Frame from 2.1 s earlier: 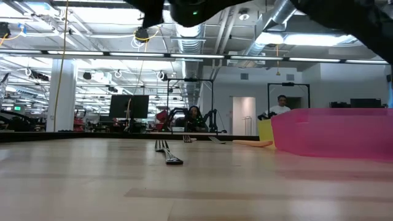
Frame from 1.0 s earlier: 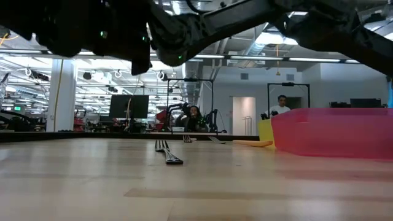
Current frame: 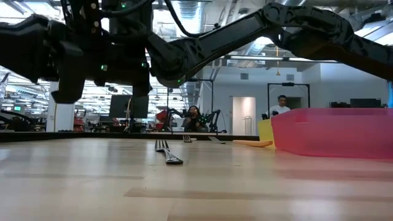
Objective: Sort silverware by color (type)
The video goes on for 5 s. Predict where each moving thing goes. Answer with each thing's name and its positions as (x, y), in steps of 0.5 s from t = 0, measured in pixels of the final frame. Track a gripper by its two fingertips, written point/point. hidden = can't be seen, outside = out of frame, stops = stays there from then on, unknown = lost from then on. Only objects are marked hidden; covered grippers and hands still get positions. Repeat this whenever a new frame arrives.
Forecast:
silver metal utensil: (2, 90) (7, 100) stops
robot's left gripper: outside outside outside outside outside (89, 8)/outside (84, 50)/(89, 42) (84, 63)/(88, 55) (87, 57)/(91, 48) stops
robot's right gripper: outside outside outside outside outside (151, 50)/(147, 54) (220, 89)/(219, 91) (241, 84)/(241, 86) (253, 65)/(254, 68) (227, 90)/(230, 91) (207, 112)/(216, 113)

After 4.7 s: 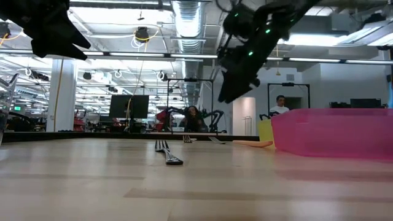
robot's right gripper: (218, 103)/(225, 104) (190, 109)/(200, 110) (185, 127)/(196, 128) (188, 125)/(197, 124) (192, 126)/(192, 124) (239, 65)/(238, 67) (213, 80)/(214, 80) (187, 126)/(190, 114) (186, 144)/(192, 131) (188, 142)/(194, 133) (189, 142)/(191, 137)

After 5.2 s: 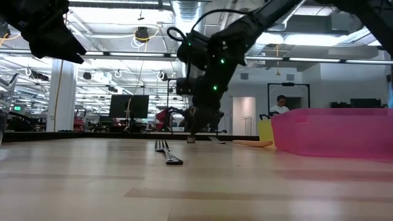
beige-handled fork: (191, 139) (191, 139) (191, 139) (191, 139) (191, 139) (191, 139) (189, 138) (185, 138) (194, 142) (205, 131) (210, 109)
robot's right gripper: (192, 135)/(193, 129) (187, 131)/(188, 126) (188, 132)/(189, 127) (190, 137)/(191, 130) (192, 143)/(194, 135) (191, 142)/(193, 137) (191, 138)/(191, 138) (186, 138)/(186, 138) (197, 143)/(197, 142) (237, 152)/(236, 152) (242, 92)/(242, 92)

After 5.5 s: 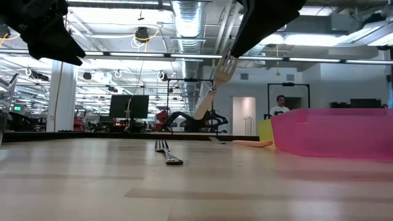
beige-handled fork: (215, 86) (224, 79) (241, 86) (261, 92) (281, 97) (294, 101) hidden hidden hidden hidden hidden
robot's left gripper: (82, 63)/(85, 57) (82, 63)/(85, 57) (82, 64)/(85, 57) (82, 64)/(85, 57) (82, 63)/(85, 57) (82, 63)/(86, 56) (82, 66)/(86, 60) (80, 76)/(84, 71) stops
robot's right gripper: (235, 56)/(234, 56) (233, 57)/(233, 57) (248, 69)/(248, 69) (261, 80)/(261, 80) (263, 87)/(263, 87) (287, 91)/(287, 91) (298, 108)/(298, 108) (287, 119)/(287, 118) (282, 121)/(282, 121) (280, 123)/(281, 122) (277, 125)/(281, 122)

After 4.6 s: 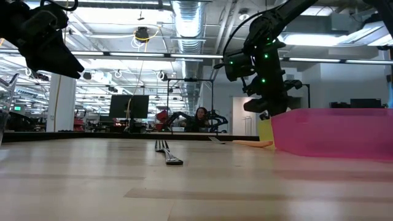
orange-handled fork: (243, 142) (243, 142) (243, 142) (243, 142) (243, 142) (243, 142) (243, 142) (242, 142) (241, 142) (240, 141) (236, 123)
robot's right gripper: (280, 124)/(282, 122) (276, 125)/(281, 121) (246, 87)/(250, 87) (223, 95)/(225, 95) (231, 120)/(237, 122) (225, 119)/(230, 119) (231, 138)/(236, 136) (235, 153)/(240, 150) (242, 154)/(244, 153) (241, 151)/(242, 151) (228, 125)/(229, 125)

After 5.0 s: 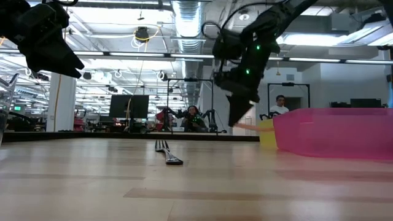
orange-handled fork: (238, 125) (200, 94) hidden hidden hidden hidden hidden hidden hidden hidden hidden
robot's right gripper: (230, 128)/(231, 128) (190, 92)/(191, 93) (147, 17)/(148, 20) outside outside outside outside outside outside outside outside

